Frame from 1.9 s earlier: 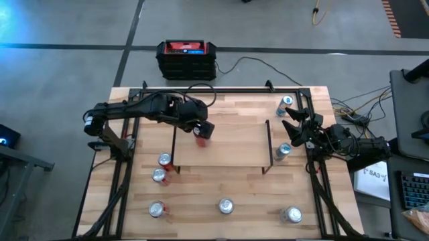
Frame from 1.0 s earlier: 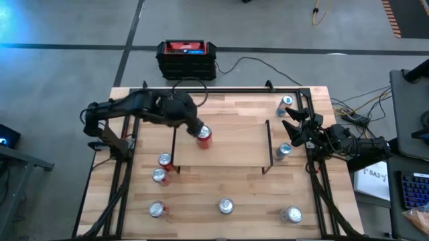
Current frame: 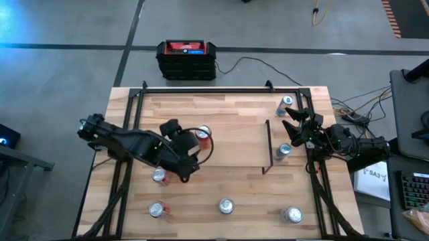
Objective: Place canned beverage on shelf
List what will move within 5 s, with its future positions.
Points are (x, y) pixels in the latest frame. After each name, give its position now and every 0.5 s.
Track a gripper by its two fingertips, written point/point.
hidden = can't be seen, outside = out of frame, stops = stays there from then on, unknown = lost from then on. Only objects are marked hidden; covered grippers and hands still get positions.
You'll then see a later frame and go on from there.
robot's left gripper: (193, 133)/(201, 148) (191, 130)/(200, 150) (193, 123)/(198, 144) (202, 117)/(207, 137) (204, 118)/(209, 136) (204, 118)/(209, 135) (204, 121)/(209, 132) (205, 124)/(209, 134) (203, 125)/(208, 135) (201, 120)/(212, 128) (197, 121)/(209, 126)

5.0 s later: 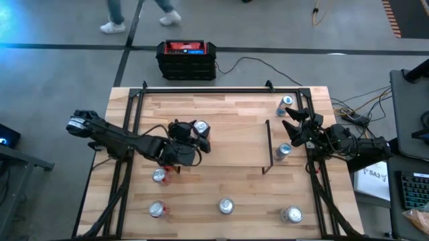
red soda can: (202, 133) (202, 134) (203, 135) (203, 136) (204, 137) (204, 136) (205, 136) (206, 134) (202, 132) (196, 130) (191, 129)
robot's left gripper: (197, 121)/(209, 126) (196, 122)/(208, 126) (196, 125)/(212, 133) (195, 126)/(210, 140) (196, 128)/(207, 145) (197, 122)/(204, 141) (204, 120)/(209, 138) (208, 122)/(212, 135) (205, 121)/(210, 133) (194, 118)/(201, 130) (191, 117)/(198, 128)

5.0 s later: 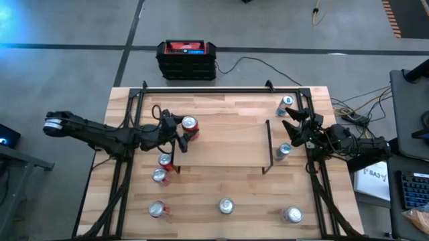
robot's left gripper: (191, 117)/(198, 128) (190, 116)/(197, 128) (187, 117)/(196, 132) (174, 114)/(183, 130) (168, 112)/(176, 128) (157, 112)/(163, 129) (163, 124)/(167, 141) (166, 126)/(169, 143) (164, 123)/(169, 139) (166, 125)/(172, 141) (168, 128)/(172, 146)

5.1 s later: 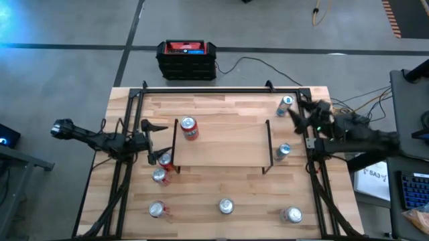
slim silver and blue can: (284, 106) (284, 106) (284, 106) (284, 106) (284, 106) (284, 106) (283, 107) (282, 106) (279, 103) (276, 99) (262, 104)
robot's right gripper: (284, 108)/(294, 99) (292, 100)/(309, 95) (287, 96)/(304, 92) (282, 95)/(297, 92) (279, 96)/(294, 92) (278, 97)/(293, 94) (278, 97)/(290, 95) (279, 99)/(288, 97) (280, 99)/(289, 96) (275, 93)/(284, 89) (267, 90)/(275, 85)

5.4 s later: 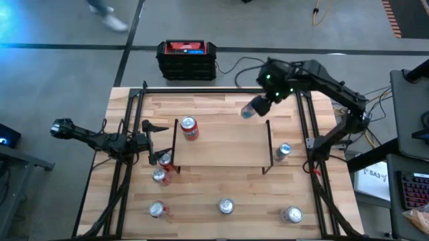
slim silver and blue can: (251, 108) (250, 125) (251, 132) stops
robot's right gripper: (255, 104)/(262, 98) (252, 121)/(258, 113) (254, 130)/(259, 120) (254, 131)/(260, 120) (254, 132)/(260, 121) (254, 132)/(260, 122) (258, 131)/(265, 122) (266, 136)/(275, 127) (261, 150)/(271, 143) (255, 153)/(265, 146) (250, 154)/(260, 146)

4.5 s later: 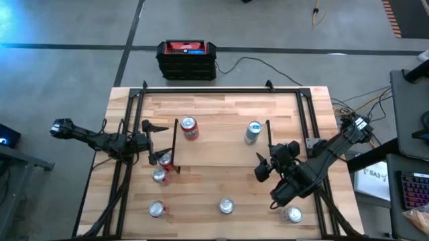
robot's right gripper: (255, 153)/(265, 146) (250, 154)/(260, 146) (247, 154)/(257, 148) (248, 155)/(258, 150) (245, 154)/(257, 149) (243, 150)/(259, 143) (240, 144)/(257, 137) (241, 140)/(258, 134) (241, 136)/(258, 132) (241, 130)/(259, 127) (241, 127)/(258, 124)

